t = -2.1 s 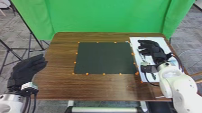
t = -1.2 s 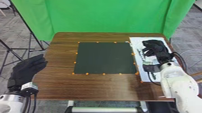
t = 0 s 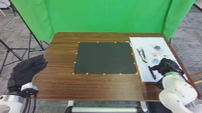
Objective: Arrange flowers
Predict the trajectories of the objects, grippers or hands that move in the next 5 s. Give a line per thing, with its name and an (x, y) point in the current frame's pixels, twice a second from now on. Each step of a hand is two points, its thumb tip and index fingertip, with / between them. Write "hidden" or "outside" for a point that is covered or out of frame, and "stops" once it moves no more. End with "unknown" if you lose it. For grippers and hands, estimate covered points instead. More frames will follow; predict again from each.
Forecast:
right black-gloved robot hand: (150, 69)/(159, 65) (155, 73)/(161, 68) (152, 78)/(158, 73) (151, 77)/(157, 72) (149, 76)/(155, 71) (149, 75)/(154, 70) (151, 75)/(154, 71) (151, 75)/(153, 71) (150, 70)/(152, 67) (146, 63)/(149, 59) (141, 54)/(143, 50)

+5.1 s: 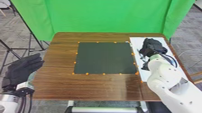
left black-gloved robot hand: (32, 62)/(40, 54) (30, 62)/(38, 54) (32, 59)/(40, 51) (34, 57)/(42, 49) (35, 55)/(43, 47) (35, 55)/(43, 47) (35, 56)/(43, 48) (33, 61)/(41, 53) (31, 66)/(39, 58) stops
right black-gloved robot hand: (140, 52)/(142, 49) (116, 46)/(119, 42) (96, 47)/(99, 44) (82, 50)/(84, 46) (84, 58)/(85, 55) (82, 64)/(84, 61) (83, 68)/(85, 64) (81, 71)/(85, 66) (78, 75)/(85, 67) (76, 76)/(82, 67) (74, 77)/(80, 68)

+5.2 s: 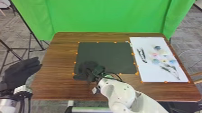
branching light green sprig: (170, 71) hidden hidden hidden (170, 71) (170, 71) (171, 71) (171, 71) (168, 67) (163, 59) (138, 52)
left black-gloved robot hand: (30, 66)/(38, 58) (31, 67)/(39, 59) (32, 69)/(40, 61) (33, 70)/(41, 62) stops
right black-gloved robot hand: (74, 77)/(79, 68) (104, 74)/(110, 67) (134, 70)/(141, 66) (160, 67)/(168, 64) (166, 66)/(175, 63) (170, 67)/(178, 64) (172, 70)/(178, 67) (174, 73)/(178, 70) (172, 70)/(175, 66) (167, 61)/(170, 58) (143, 54)/(146, 51)

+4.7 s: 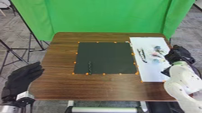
branching light green sprig: (161, 55) (122, 50) (98, 60) (97, 63) (98, 65) stops
left black-gloved robot hand: (33, 71)/(40, 62) (34, 70)/(42, 62) (35, 66)/(44, 58) (37, 64)/(46, 57) (37, 65)/(45, 57) (36, 65)/(45, 58) (36, 66)/(44, 58) (35, 68)/(43, 60) (35, 68)/(43, 60) stops
right black-gloved robot hand: (165, 57)/(168, 55) (128, 51)/(130, 48) (103, 59)/(104, 56) (102, 63)/(103, 60) (102, 65)/(103, 61) (100, 66)/(102, 63) (99, 66)/(101, 63) (94, 62)/(99, 58) (112, 58)/(117, 54) (130, 55)/(135, 51) (139, 55)/(144, 51)

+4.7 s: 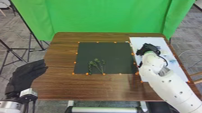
forked dark green sprig: (142, 56) (142, 56) (142, 56) (142, 55) (143, 55) (145, 53) (139, 46) (124, 51) (121, 60) (119, 63) (118, 65)
right black-gloved robot hand: (137, 54)/(142, 50) (141, 55)/(146, 52) (138, 57)/(142, 54) (139, 57)/(142, 54) (141, 56)/(143, 53) (141, 55)/(143, 51) (136, 46)/(139, 42) (127, 48)/(129, 45) (122, 61)/(123, 57) (121, 65)/(123, 62) (120, 67)/(122, 64)

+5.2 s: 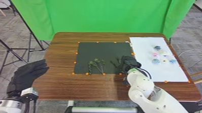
pale blue-grey flower: (156, 61) (156, 61) hidden hidden hidden hidden hidden hidden hidden hidden (92, 40)
right black-gloved robot hand: (119, 67)/(122, 64) (117, 67)/(122, 63) (123, 58)/(128, 53) (138, 58)/(143, 54) (147, 62)/(152, 58) (150, 61)/(155, 57) (152, 61)/(156, 58) (153, 64)/(156, 61) (152, 63)/(154, 60) (134, 57)/(135, 53) (104, 48)/(104, 43)

